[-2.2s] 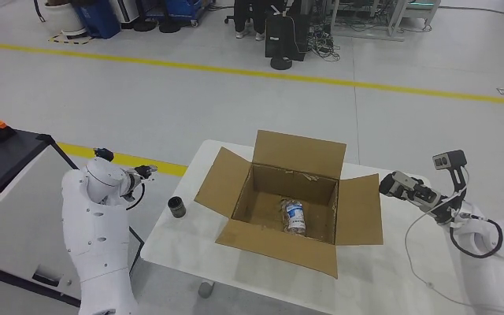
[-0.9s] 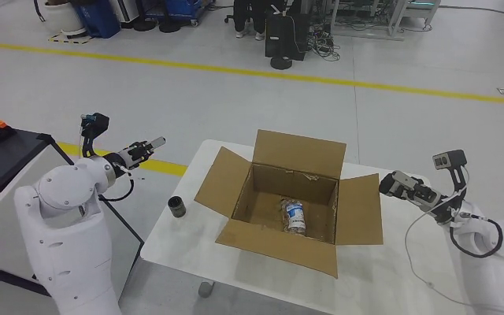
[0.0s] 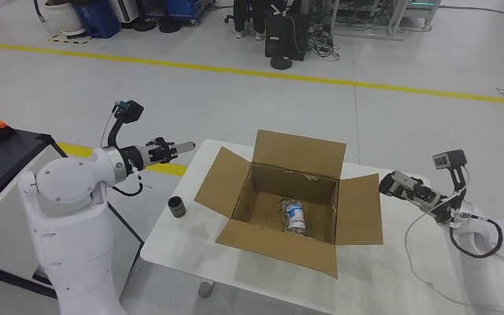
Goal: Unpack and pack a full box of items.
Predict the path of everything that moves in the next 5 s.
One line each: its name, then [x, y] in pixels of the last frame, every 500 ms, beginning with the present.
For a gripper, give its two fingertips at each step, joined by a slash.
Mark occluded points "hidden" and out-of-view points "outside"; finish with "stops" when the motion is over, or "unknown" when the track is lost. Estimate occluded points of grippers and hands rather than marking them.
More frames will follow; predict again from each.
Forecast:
right gripper: [392, 174]/[381, 189] [344, 183]/[346, 190] [324, 186]/[331, 190] [321, 187]/[330, 191] [312, 189]/[327, 193] [296, 191]/[320, 194] [289, 189]/[316, 193] [287, 188]/[316, 193] [287, 189]/[315, 194] [282, 193]/[312, 197] [269, 189]/[304, 199]

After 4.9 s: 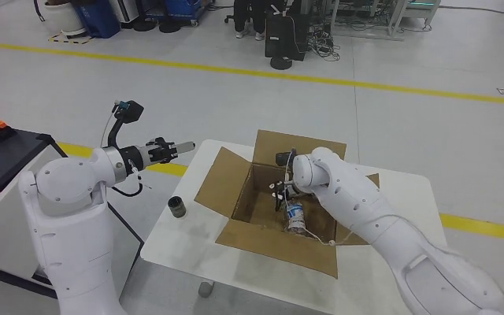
right gripper: [270, 187]/[305, 198] [266, 196]/[303, 206] [265, 202]/[303, 211] [264, 205]/[304, 214] [263, 208]/[304, 217] [262, 208]/[304, 218] [261, 206]/[302, 218] [265, 207]/[305, 219] [270, 209]/[306, 219] [275, 212]/[306, 219] [281, 215]/[305, 218]

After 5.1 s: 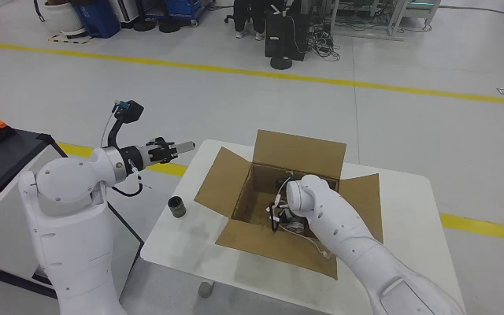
clear plastic water bottle with blue label: [295, 220] [295, 219] [295, 218] [298, 213] [303, 205] [316, 196] [334, 186] [353, 177] [357, 175] [379, 172] [409, 185]
right gripper: [282, 216]/[305, 218] [282, 215]/[305, 217] [283, 214]/[305, 217] [286, 209]/[308, 212] [293, 203]/[312, 205] [306, 194]/[324, 198] [325, 185]/[341, 190] [343, 175]/[358, 182] [346, 173]/[361, 180] [368, 169]/[382, 178] [398, 181]/[411, 189]

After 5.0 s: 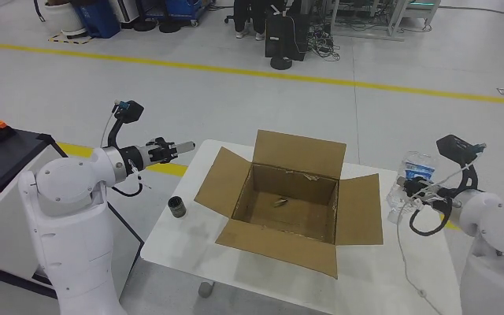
clear plastic water bottle with blue label: [409, 185] [421, 189] [432, 194] [429, 208] [421, 217] [421, 225] [420, 227] [419, 228] [416, 229] [411, 230] [403, 229]
right gripper: [398, 181]/[411, 189] [409, 185]/[422, 193] [420, 190]/[433, 197] [418, 203]/[436, 212] [409, 212]/[430, 220] [410, 222]/[432, 228] [409, 224]/[432, 231] [408, 224]/[431, 232] [404, 225]/[429, 235] [399, 226]/[431, 242] [405, 218]/[447, 239]

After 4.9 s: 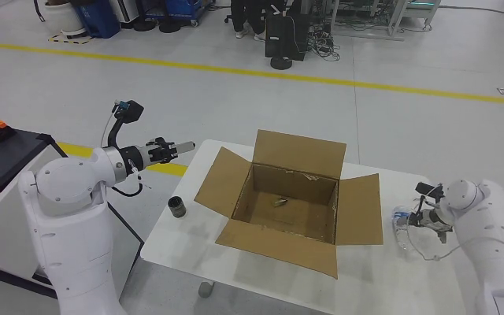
right gripper: [403, 221]/[443, 242] [413, 203]/[459, 227] [417, 187]/[452, 204] [392, 185]/[417, 192] [357, 190]/[379, 189] [350, 191]/[372, 189] [329, 203]/[344, 172] [316, 206]/[320, 160] [308, 201]/[311, 162] [304, 206]/[310, 175] [295, 216]/[302, 190]

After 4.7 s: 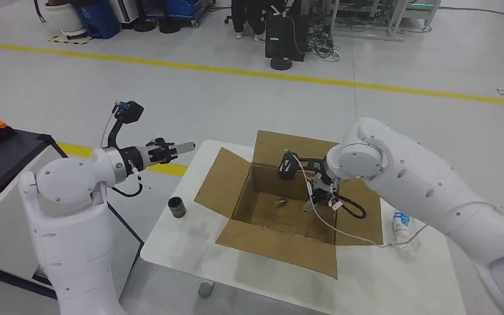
right gripper: [305, 211]/[310, 181] [288, 220]/[296, 196] [280, 215]/[289, 197] [280, 216]/[289, 199] [286, 223]/[292, 207] [288, 230]/[292, 214] [281, 240]/[286, 225] [281, 240]/[286, 225] [276, 233]/[280, 217] stops

